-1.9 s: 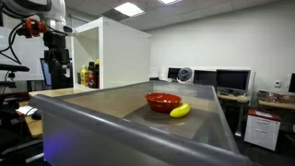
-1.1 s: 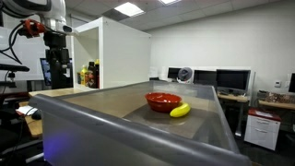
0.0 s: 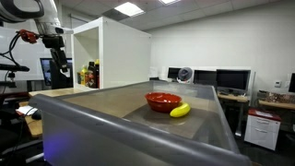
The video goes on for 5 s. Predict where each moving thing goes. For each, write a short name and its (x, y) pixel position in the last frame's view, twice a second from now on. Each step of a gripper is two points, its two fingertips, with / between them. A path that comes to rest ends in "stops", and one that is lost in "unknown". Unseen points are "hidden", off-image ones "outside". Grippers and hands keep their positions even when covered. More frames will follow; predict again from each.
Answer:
gripper: (65, 72)/(61, 70) (61, 72)/(60, 70) (60, 72)/(58, 70) (62, 72)/(58, 70) (68, 71)/(64, 68) (73, 68)/(68, 66) (77, 69)/(72, 67) (76, 70)/(71, 68) (76, 70)/(72, 68) (77, 70)/(72, 68) (79, 70)/(74, 67)

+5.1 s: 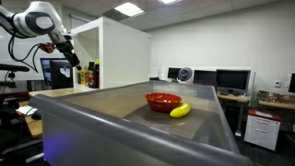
gripper: (80, 70)/(75, 67) (79, 69)/(73, 66) (81, 71)/(75, 68) (85, 69)/(79, 67) (87, 69)/(80, 67) (88, 69)/(81, 67) (89, 69)/(82, 67) (89, 69)/(82, 67) (88, 70)/(84, 69) stops

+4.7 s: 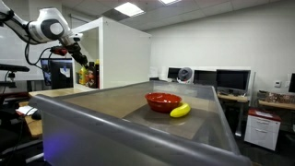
yellow bottle with white cap: (83, 75) (81, 76) (76, 77) (75, 78) (81, 79) (87, 78) (90, 79) (92, 80) (95, 78) (100, 82) (106, 88)
gripper: (87, 68)/(85, 68) (85, 70)/(83, 69) (78, 71)/(76, 71) (80, 71)/(78, 71) (87, 70)/(86, 69) (91, 69)/(92, 68) (91, 69)/(95, 68) (91, 68)/(97, 67) (92, 63)/(99, 63) (99, 66)/(106, 66) (107, 73)/(113, 73)

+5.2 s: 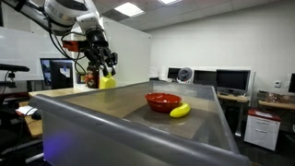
yellow bottle with white cap: (107, 90) (109, 93) (112, 96) (114, 97) (116, 97) (118, 97) stops
gripper: (107, 75)/(114, 74) (108, 79)/(115, 78) (112, 80)/(118, 79) (115, 84)/(121, 83) (119, 85)/(124, 84) (116, 85)/(125, 83) (112, 82)/(126, 79) (103, 83)/(116, 79) (93, 81)/(104, 76) (81, 77)/(88, 73) (73, 76)/(74, 74)

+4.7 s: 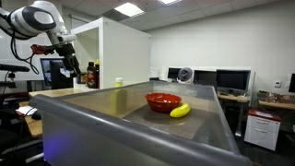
gripper: (76, 77)/(80, 74) (72, 76)/(71, 73) (72, 74)/(65, 72) (75, 72)/(67, 70) (77, 69)/(68, 67) (78, 68)/(68, 66) (81, 68)/(71, 66) (85, 67)/(76, 65) (87, 67)/(78, 66) (91, 68)/(82, 67) (92, 67)/(83, 66)

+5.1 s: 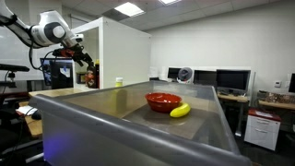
blue box: hidden hidden hidden hidden hidden hidden hidden (83, 75) (80, 73) (76, 72) (72, 71)
dark brown syrup bottle: (91, 75) (91, 75) (91, 75) (91, 75) (91, 75) (91, 75) (91, 75) (88, 77) (80, 81) (72, 87) (64, 94)
gripper: (91, 67)/(83, 66) (92, 67)/(84, 66) (93, 67)/(88, 67) (92, 67)/(90, 67) (92, 67)/(91, 67) (90, 67)/(88, 67) (85, 67)/(84, 67) (82, 67)/(80, 67) (79, 65)/(77, 65) (72, 62)/(71, 62) (69, 62)/(68, 61)

